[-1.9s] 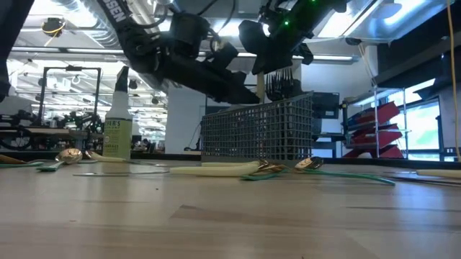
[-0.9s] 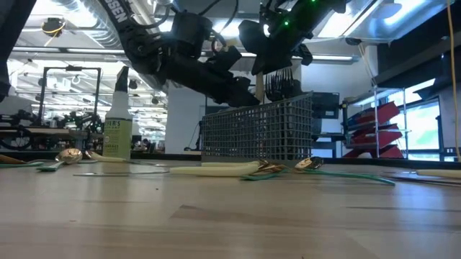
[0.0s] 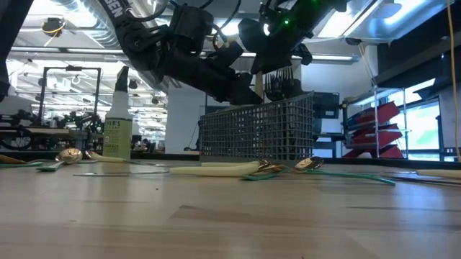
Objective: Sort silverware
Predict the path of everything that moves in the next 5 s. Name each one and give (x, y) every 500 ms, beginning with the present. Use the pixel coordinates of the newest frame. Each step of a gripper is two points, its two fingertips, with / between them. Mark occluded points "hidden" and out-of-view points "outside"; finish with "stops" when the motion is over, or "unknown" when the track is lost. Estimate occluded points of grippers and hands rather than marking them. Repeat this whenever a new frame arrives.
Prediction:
robot's left gripper: (258, 104)/(262, 105) (257, 107)/(261, 109) (254, 110)/(258, 111) (254, 109)/(258, 110) (253, 109)/(257, 110) (251, 110)/(254, 111) (241, 81)/(245, 81) outside (142, 34)/(136, 28) (134, 37)/(129, 31) (134, 41)/(129, 35)
robot's right gripper: (252, 73)/(256, 74) (254, 74)/(258, 75) (254, 75)/(259, 76) (254, 75)/(258, 76) (252, 75)/(259, 77) (251, 75)/(260, 77) (248, 56)/(257, 58) (245, 20)/(255, 23) outside/(246, 6) (222, 130)/(223, 126) (204, 136)/(205, 137)

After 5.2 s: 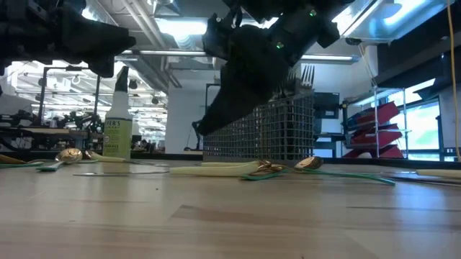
cream-handled knife: (179, 171) (179, 171) (179, 171) (180, 171) (184, 149) (156, 163) (137, 183) stops
robot's left gripper: (135, 41)/(130, 36) (135, 41)/(130, 36) (135, 41)/(130, 36) (135, 42)/(130, 37) (135, 42)/(130, 37) (135, 42)/(130, 37) (135, 42)/(130, 37) (134, 43)/(128, 38) (133, 47)/(128, 41) (133, 50)/(127, 45) (132, 54)/(127, 48)
robot's right gripper: (198, 130)/(200, 131) (189, 154)/(192, 153) (195, 168)/(198, 166) (200, 176)/(202, 175) (192, 163)/(192, 164) (213, 119)/(213, 119) (199, 99)/(201, 103) (166, 118)/(183, 120) (164, 133)/(202, 143) (151, 196)/(195, 194) (175, 233)/(193, 219)

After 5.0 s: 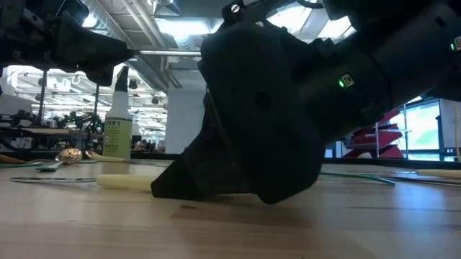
cream-handled knife: (137, 183) (138, 182) hidden hidden hidden hidden hidden hidden (264, 62) (261, 67) (261, 68)
robot's left gripper: (132, 54)/(127, 48) (133, 43)/(128, 36) outside outside (172, 27)/(169, 23) (215, 36)/(216, 39) (227, 42)/(229, 46) (249, 52)/(251, 55) (258, 55)/(261, 59) (256, 61)/(258, 65) (256, 62)/(258, 65)
robot's right gripper: (175, 233)/(193, 219) (180, 218)/(186, 214) (207, 69)/(214, 72) outside outside outside (232, 28)/(237, 28) (265, 47)/(269, 47) (264, 66)/(268, 66) (255, 73)/(258, 74) (254, 74)/(258, 75)

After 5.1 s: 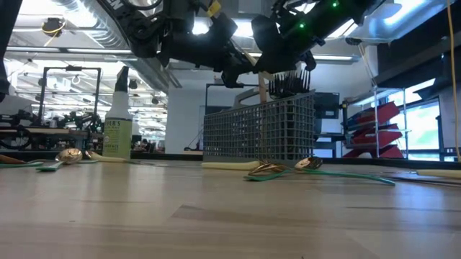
cream-handled knife: (261, 68) (264, 72) (270, 85) (274, 99) (275, 104) (275, 100) (272, 94) (268, 89) (264, 84) (264, 90) (265, 99)
robot's left gripper: (256, 62)/(258, 66) (256, 62)/(259, 66) (256, 62)/(259, 66) (256, 63)/(259, 66) (256, 67)/(258, 70) (255, 53)/(258, 56) (218, 2)/(221, 3) outside (176, 30)/(178, 28) (176, 31)/(178, 29) (178, 46)/(180, 45)
robot's right gripper: (254, 75)/(258, 76) (259, 78)/(263, 79) (258, 78)/(266, 80) (260, 80)/(267, 81) (262, 81)/(262, 81) (260, 70)/(260, 70) (261, 40)/(261, 40) (258, 13)/(258, 13) (258, 19)/(258, 19) (255, 49)/(255, 49) (247, 51)/(249, 52)

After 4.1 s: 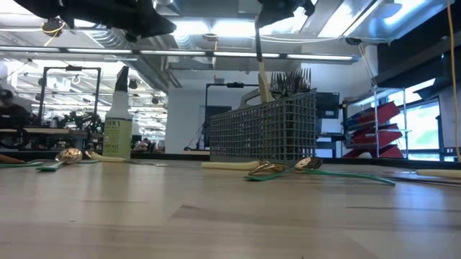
cream-handled knife: (264, 83) (265, 92) (266, 101) (267, 108) stops
robot's left gripper: (175, 30)/(178, 29) (176, 31)/(178, 29) (181, 55)/(182, 53) (169, 85)/(168, 85) (166, 88)/(166, 87) (166, 88)/(165, 87) (176, 106)/(173, 108) (203, 146)/(201, 149) (221, 150)/(219, 151) (224, 161)/(218, 167) (216, 183)/(210, 185)
robot's right gripper: (257, 26)/(257, 26) (257, 56)/(257, 56) (243, 42)/(246, 43) (213, 68)/(219, 70) (211, 118)/(215, 116) (220, 63)/(224, 61) (239, 11)/(244, 11) (266, 35)/(272, 37) (303, 105)/(306, 103) (297, 99)/(301, 98) (297, 94)/(300, 93)

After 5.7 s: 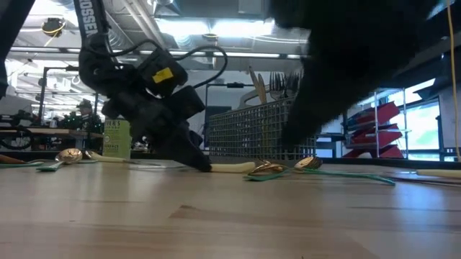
cream-handled knife: (200, 168) (182, 169) (173, 171) (170, 171) (169, 171) (171, 171) (174, 171) (184, 166) (232, 83) hidden hidden
robot's left gripper: (195, 198)/(192, 197) (177, 203)/(173, 202) (170, 204)/(165, 205) (170, 202)/(164, 204) (172, 199)/(167, 201) (174, 197)/(169, 200) (182, 186)/(177, 189) (194, 48)/(188, 42) outside (154, 0)/outside outside
robot's right gripper: (277, 156)/(284, 154) (214, 133)/(221, 134) (206, 137)/(218, 137) (211, 160)/(223, 157) (226, 174)/(232, 170) (220, 185)/(225, 180) (222, 188)/(224, 186) (222, 167)/(224, 166) (241, 84)/(245, 86) (263, 15)/(267, 16) outside

